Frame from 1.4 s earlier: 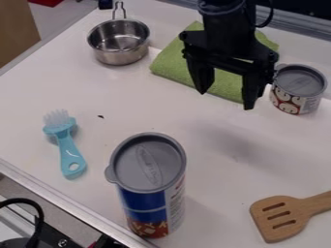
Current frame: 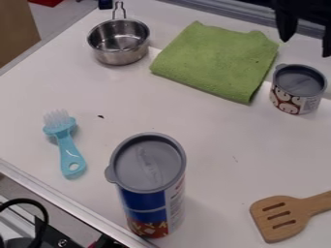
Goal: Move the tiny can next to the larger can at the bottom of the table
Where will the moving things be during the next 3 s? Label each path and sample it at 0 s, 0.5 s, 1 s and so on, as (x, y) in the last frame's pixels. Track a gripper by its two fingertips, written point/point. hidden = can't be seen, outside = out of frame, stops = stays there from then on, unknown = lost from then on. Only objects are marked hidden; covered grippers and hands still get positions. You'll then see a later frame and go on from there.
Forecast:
small mushroom can with gray lid: (298, 89) (298, 89) (298, 89) (287, 106) (272, 122) (244, 144) (235, 151)
black robot gripper: (285, 41)/(326, 57) (290, 49)/(329, 64) (292, 64)/(329, 81) (283, 88)/(321, 107) (270, 102)/(306, 124) (244, 115)/(279, 143) (233, 111)/(272, 138)

